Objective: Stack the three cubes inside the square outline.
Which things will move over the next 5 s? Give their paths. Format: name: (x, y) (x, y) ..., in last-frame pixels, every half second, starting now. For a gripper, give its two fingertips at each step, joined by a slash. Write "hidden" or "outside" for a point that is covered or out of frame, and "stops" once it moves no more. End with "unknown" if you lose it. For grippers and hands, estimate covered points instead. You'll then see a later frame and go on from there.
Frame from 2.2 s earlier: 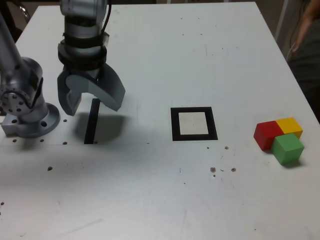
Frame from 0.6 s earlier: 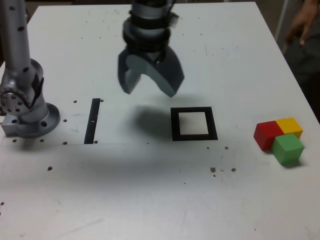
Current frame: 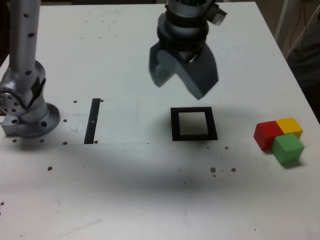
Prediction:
gripper: (203, 107)/(167, 82) (228, 120)/(199, 86) (246, 138)/(223, 99) (258, 150)/(238, 110) (268, 158)/(248, 119) (255, 162)/(238, 122) (252, 166)/(235, 127) (260, 166)/(242, 130) (248, 144)/(241, 129) (245, 140)/(240, 130) (236, 135)/(231, 124)

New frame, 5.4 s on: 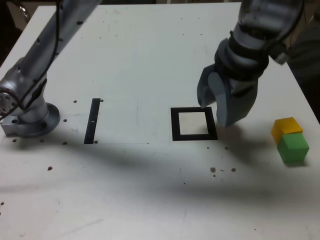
red cube: hidden hidden hidden (191, 110) (194, 114) (197, 118) stops
gripper: (221, 120)/(213, 110) (198, 118)/(186, 111) (191, 132)/(178, 128) (193, 131)/(181, 128) (204, 136)/(184, 132) (224, 143)/(181, 133) (223, 112)/(179, 106) (248, 91)/(202, 87) (287, 96)/(237, 96) (308, 120)/(260, 122) (315, 128)/(269, 131)

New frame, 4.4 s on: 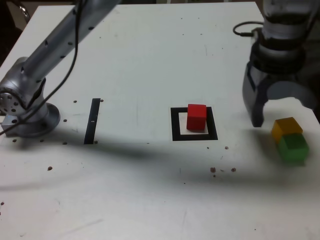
yellow cube: (287, 131) (287, 131) (287, 131) (287, 132) (287, 132) (281, 123) (260, 106) (225, 97) (204, 94) (197, 98) (197, 102)
gripper: (305, 117)/(256, 119) (316, 125)/(269, 128) (313, 134)/(271, 137) (291, 137)/(273, 139) (284, 136)/(274, 137) (283, 131)/(272, 132) (261, 109)/(249, 109) (226, 101)/(214, 100) (206, 101)/(194, 100) (203, 104)/(192, 102) (202, 107)/(191, 106)

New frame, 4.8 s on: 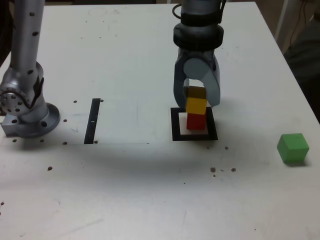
gripper: (202, 106)/(191, 105) (203, 109)/(192, 108) (229, 111)/(184, 106) (229, 105)/(183, 100) (237, 71)/(189, 71) (285, 84)/(231, 84) (309, 113)/(254, 111) outside/(267, 131) outside/(275, 147) (299, 156)/(280, 156) (291, 154)/(280, 154)

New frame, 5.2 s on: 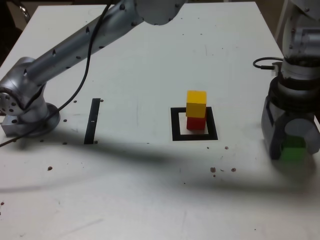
green cube: (291, 148) (278, 126) (241, 92) (212, 77) (199, 76) (198, 83) (198, 88) (199, 90) stops
gripper: (291, 154)/(280, 154) (279, 133)/(268, 133) (244, 98)/(231, 98) (214, 82)/(202, 81) (201, 85)/(190, 83) (202, 91)/(190, 90) (203, 96)/(191, 95) (234, 100)/(187, 94) (233, 90)/(184, 86) (204, 78)/(156, 75) (162, 84)/(116, 81)

